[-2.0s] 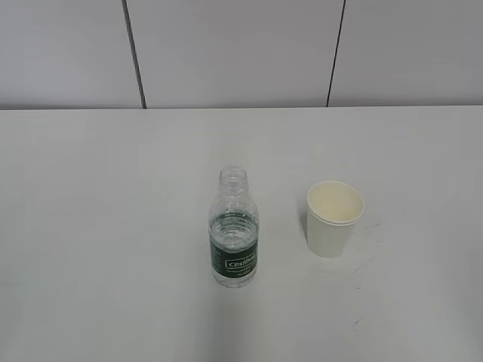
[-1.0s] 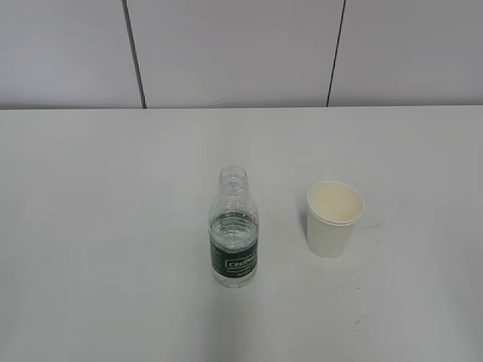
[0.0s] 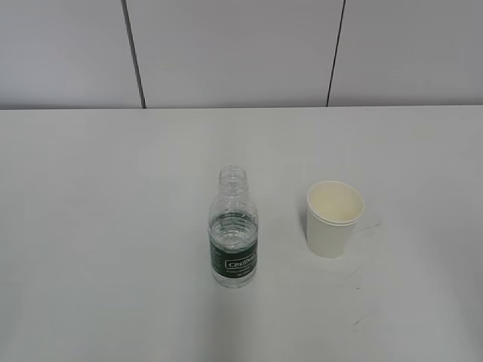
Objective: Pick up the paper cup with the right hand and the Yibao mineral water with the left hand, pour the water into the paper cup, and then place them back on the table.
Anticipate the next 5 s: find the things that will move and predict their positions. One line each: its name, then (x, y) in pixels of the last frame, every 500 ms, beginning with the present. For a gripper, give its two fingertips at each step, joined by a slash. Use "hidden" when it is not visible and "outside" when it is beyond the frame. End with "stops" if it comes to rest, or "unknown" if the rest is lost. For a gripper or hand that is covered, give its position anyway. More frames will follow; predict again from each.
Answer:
robot's left gripper: outside outside outside outside outside outside outside outside outside/(30, 166) (74, 217)/(101, 230) (89, 241)/(113, 256)
robot's right gripper: outside outside outside outside outside outside (481, 184)/outside (443, 179)/outside (403, 212)/(445, 201) (384, 262)/(421, 246) (362, 245)/(395, 224)

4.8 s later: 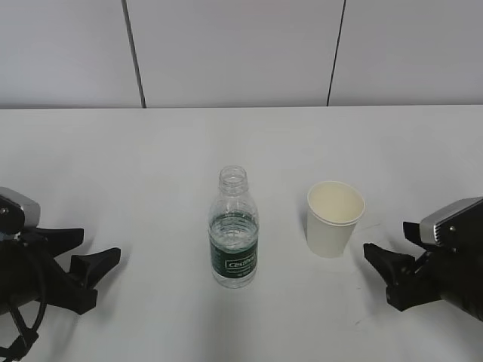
clear water bottle with green label: (234, 230) (234, 230) (234, 230) (234, 230) (234, 230) (234, 230) (234, 230) (235, 230) (241, 232) (246, 233) (242, 223)
robot's left gripper: (87, 240)/(111, 255) (93, 242)/(116, 258) (93, 242)/(117, 259) (94, 242)/(117, 258) (94, 242)/(117, 259) (117, 234)/(136, 255) (161, 218)/(175, 244) (202, 227)/(217, 254) (236, 240)/(250, 272) (239, 240)/(256, 268) (242, 234)/(255, 252)
robot's right gripper: (370, 251)/(405, 232) (345, 266)/(378, 241) (328, 256)/(359, 233) (311, 248)/(339, 224) (307, 241)/(329, 219) stops

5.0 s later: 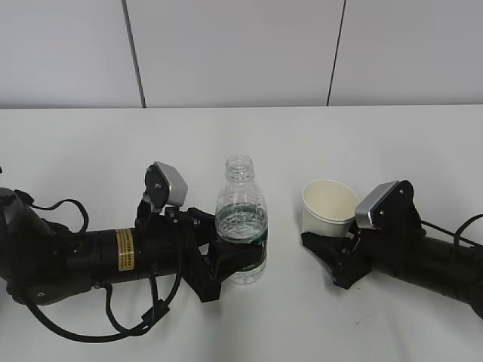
clear water bottle with green label: (241, 222) (240, 204) (234, 184) (222, 165) (214, 151) (214, 153) (214, 155) (215, 158) (214, 154) stops
white paper cup: (329, 216) (322, 215) (305, 220) (281, 231) (263, 239) (260, 237) (257, 236) (255, 238) (256, 242) (258, 245) (260, 244)
robot's left gripper: (242, 234)/(255, 252) (242, 219)/(254, 240) (222, 168)/(237, 191) (211, 145)/(225, 171) (202, 136)/(213, 163) (203, 135)/(212, 162) (204, 135)/(211, 162) (205, 135)/(209, 162) (204, 125)/(208, 151) stops
robot's right gripper: (308, 239)/(328, 219) (299, 245)/(316, 222) (289, 252)/(302, 225) (271, 262)/(277, 232) (248, 268)/(253, 236) (248, 262)/(255, 232) (246, 265)/(251, 232) (244, 268)/(249, 235) (248, 275)/(253, 241) stops

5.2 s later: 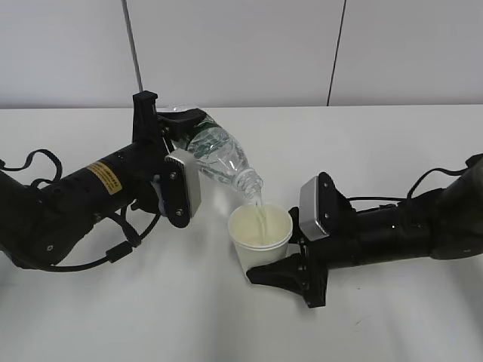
clear water bottle with green label: (214, 151) (214, 151) (214, 150) (213, 149) (213, 149) (209, 147) (192, 127) (200, 154) (210, 180) (226, 205) (243, 227)
white paper cup: (260, 244) (261, 244) (262, 244) (262, 245) (260, 244) (260, 242) (260, 238) (282, 218) (297, 205) (301, 199) (302, 193)
robot's left gripper: (203, 122)/(206, 148) (203, 122)/(206, 148) (203, 121)/(206, 147) (202, 121)/(206, 147) (202, 121)/(206, 146) (194, 129)/(203, 155) (186, 132)/(205, 149) (195, 151)/(212, 166) (215, 197)/(223, 216) (235, 222)/(241, 244) (244, 235)/(250, 257)
robot's right gripper: (253, 273)/(257, 240) (254, 272)/(258, 239) (254, 273)/(258, 240) (254, 276)/(257, 243) (252, 275)/(255, 242) (252, 274)/(255, 240) (251, 268)/(255, 235) (275, 238)/(282, 210) (284, 228)/(296, 205) (285, 216)/(299, 193) (284, 216)/(298, 193)

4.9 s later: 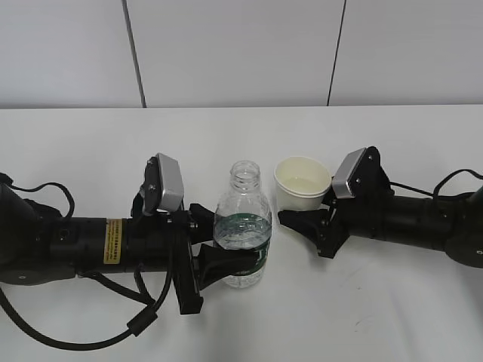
clear water bottle with green label: (243, 227) (243, 224) (238, 210) (241, 217) (244, 218) (241, 221) (234, 227) (223, 224) (220, 221) stops
white paper cup: (302, 192) (302, 197) (302, 197) (302, 197) (301, 199) (299, 201) (298, 203) (298, 203) (297, 203) (297, 208) (302, 204)
robot's left gripper: (244, 236)/(250, 257) (243, 233)/(250, 254) (239, 220)/(248, 239) (239, 226)/(248, 246) (245, 226)/(253, 247) (244, 224)/(255, 249) (236, 229)/(244, 254) (222, 230)/(230, 254) (202, 230)/(216, 263) (175, 242)/(189, 275) (160, 236)/(177, 267)
robot's right gripper: (284, 215)/(299, 193) (283, 218)/(298, 197) (283, 219)/(298, 197) (283, 219)/(298, 197) (283, 222)/(298, 200) (280, 226)/(299, 198) (281, 232)/(300, 203) (281, 231)/(299, 204) (282, 231)/(299, 204) (285, 235)/(303, 208) (304, 239)/(323, 214)

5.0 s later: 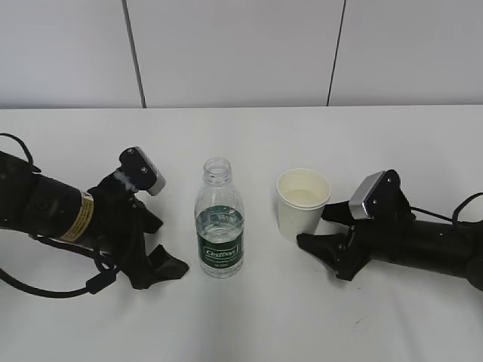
robot's left gripper: (160, 236)/(177, 267) (133, 221)/(155, 245) (91, 212)/(124, 224) (52, 168)/(93, 172) (3, 145)/(50, 151) outside/(26, 129) outside/(17, 112) outside outside outside outside
robot's right gripper: (304, 239)/(323, 214) (324, 231)/(346, 208) (350, 209)/(381, 197) (382, 181)/(418, 174) (430, 141)/(475, 138) (430, 119)/(477, 119) (435, 97)/(481, 98) outside outside outside outside

